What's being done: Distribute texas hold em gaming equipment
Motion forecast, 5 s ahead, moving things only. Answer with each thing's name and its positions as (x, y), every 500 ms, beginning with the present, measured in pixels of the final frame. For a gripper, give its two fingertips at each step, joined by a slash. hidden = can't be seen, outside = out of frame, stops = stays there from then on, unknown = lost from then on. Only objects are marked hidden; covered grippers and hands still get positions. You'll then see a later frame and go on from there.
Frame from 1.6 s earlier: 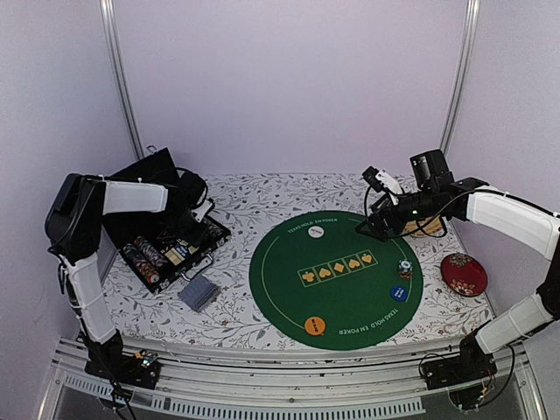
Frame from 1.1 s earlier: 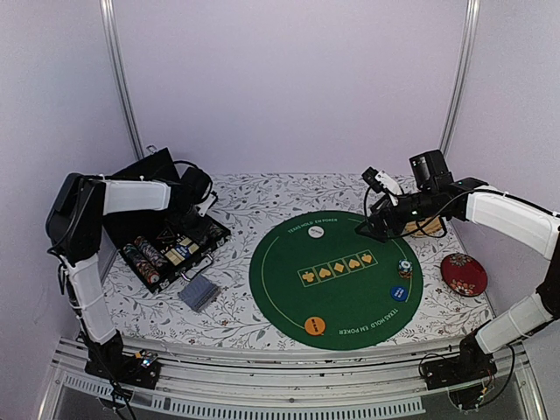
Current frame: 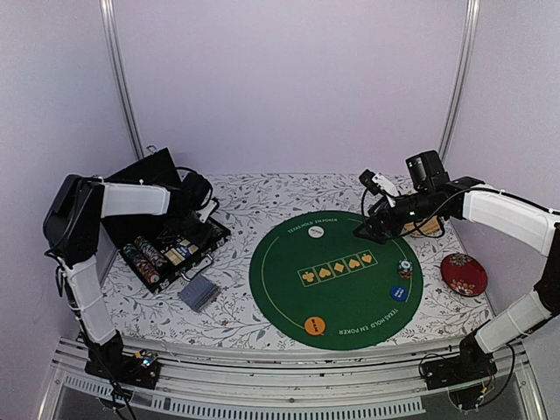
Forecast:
left gripper: (203, 246)/(210, 239) (202, 244)/(209, 237) (201, 242)/(208, 235) (198, 243)/(205, 236) (197, 241)/(204, 234) (198, 238)/(205, 231) (201, 234)/(208, 227) (204, 231)/(211, 224) (207, 229)/(214, 222) (213, 232)/(220, 225) (212, 236)/(219, 229)
right gripper: (353, 232)/(376, 241) (353, 233)/(376, 242) (353, 234)/(375, 243) (352, 236)/(375, 244) (351, 238)/(374, 246) (350, 240)/(373, 248) (349, 242)/(372, 249) (348, 244)/(371, 251) stops

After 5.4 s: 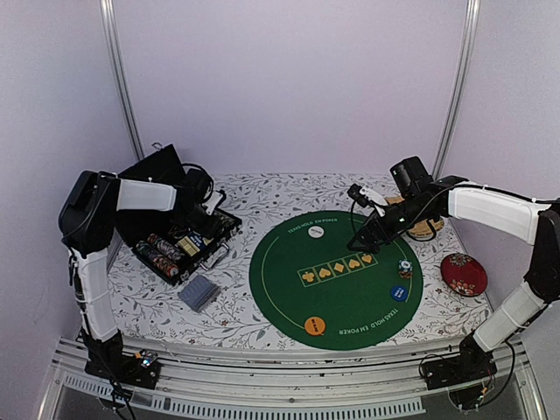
left gripper: (209, 237)/(216, 230) (207, 235)/(214, 228) (202, 219)/(208, 213) (226, 214)/(231, 207) (274, 256)/(279, 247) (283, 266)/(286, 256) stops
right gripper: (347, 247)/(369, 253) (347, 247)/(369, 254) (348, 246)/(370, 252) (343, 237)/(365, 246) (304, 262)/(326, 274) (284, 272)/(305, 284) (275, 265)/(294, 275) (276, 265)/(296, 276) (276, 264)/(295, 274) (275, 264)/(293, 274) (274, 265)/(290, 273)

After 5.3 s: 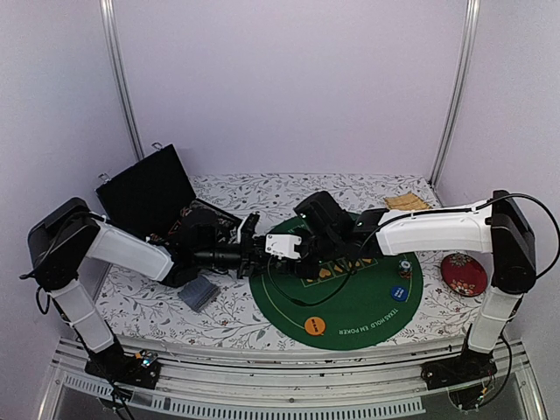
stack of poker chips: (280, 264) (283, 267) (285, 270) (287, 284) (283, 300) (281, 311) stops
left gripper: (279, 268)/(283, 256) (276, 270)/(281, 253) (272, 272)/(279, 250) (233, 243)/(240, 227) (203, 226)/(209, 212) (185, 215)/(189, 202) (184, 215)/(189, 202) (183, 214)/(187, 201) (195, 224)/(199, 210) (213, 244)/(217, 228) (206, 280)/(219, 273)
right gripper: (274, 265)/(289, 272) (277, 269)/(290, 275) (280, 272)/(292, 278) (282, 285)/(292, 293) (277, 301)/(289, 309) (274, 310)/(287, 319) (273, 310)/(287, 322) (271, 309)/(285, 330) (276, 275)/(298, 296) (288, 221)/(320, 240) (307, 221)/(335, 237)

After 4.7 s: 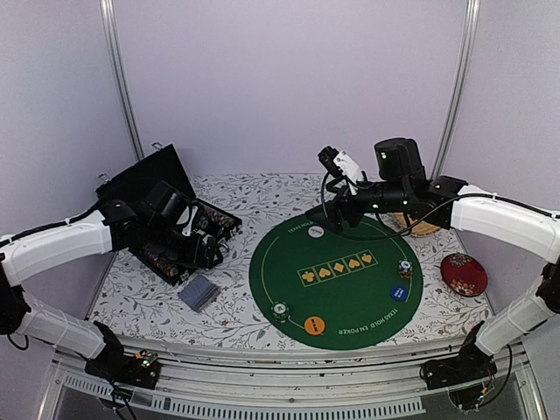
deck of blue-backed cards: (199, 293) (199, 293) (199, 293) (199, 295) (215, 302) (219, 304) (220, 304) (234, 294) (242, 280) (248, 269) (247, 268)
blue-backed playing card: (199, 291) (199, 291) (199, 291) (199, 292) (215, 299) (219, 301) (220, 301) (234, 291) (242, 277) (248, 266) (247, 265)
left gripper: (216, 265)/(224, 250) (200, 288)/(217, 285) (195, 289)/(215, 298) (196, 290)/(216, 301) (208, 297)/(231, 309) (210, 298)/(233, 311) (210, 297)/(231, 310) (224, 298)/(245, 296) (232, 295)/(254, 281) (236, 287)/(257, 272) (235, 286)/(256, 271)
right gripper: (306, 214)/(335, 232) (307, 225)/(334, 240) (306, 230)/(334, 244) (305, 231)/(334, 245) (307, 232)/(337, 246) (308, 233)/(338, 247) (303, 234)/(333, 247) (289, 224)/(305, 231) (280, 237)/(297, 243) (260, 256)/(275, 263) (253, 258)/(266, 264)

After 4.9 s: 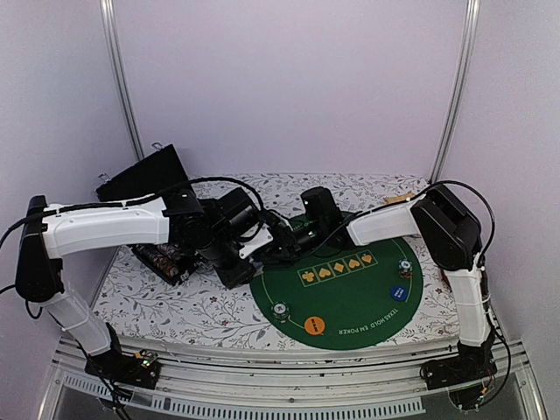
blue-backed playing card: (247, 264) (248, 269) (249, 271) (249, 268) (248, 264) (248, 262) (248, 262) (248, 261) (252, 260) (260, 253) (272, 241)
right gripper: (253, 257)/(266, 263) (253, 261)/(264, 266) (253, 263)/(262, 268) (254, 261)/(262, 266) (256, 258)/(261, 264) (257, 257)/(261, 262) (257, 257)/(260, 262) (257, 256)/(260, 261) (262, 255)/(264, 259) (269, 248)/(271, 251) (278, 235)/(280, 239)

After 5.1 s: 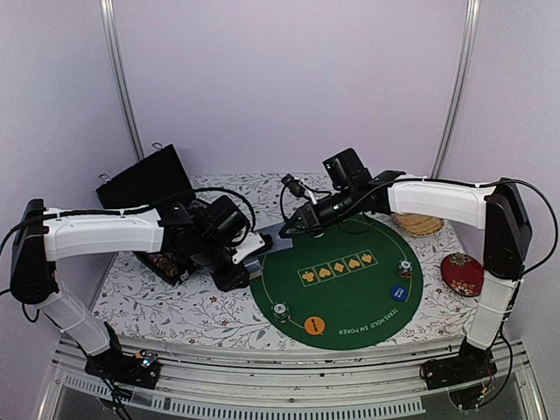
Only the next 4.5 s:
deck of blue-backed cards: (247, 269) (244, 267) (243, 266) (243, 266) (242, 262) stops
blue-backed playing card: (274, 238) (314, 205) (338, 208) (329, 234) (297, 256) (260, 274) (257, 280) stops
right gripper: (280, 233)/(282, 236) (321, 202)/(323, 205) (346, 205)/(347, 209) (336, 230)/(338, 234) (304, 250)/(306, 254) (266, 265)/(269, 268) (265, 240)/(272, 244) (260, 231)/(270, 238) (251, 242)/(261, 250) (245, 249)/(253, 255)

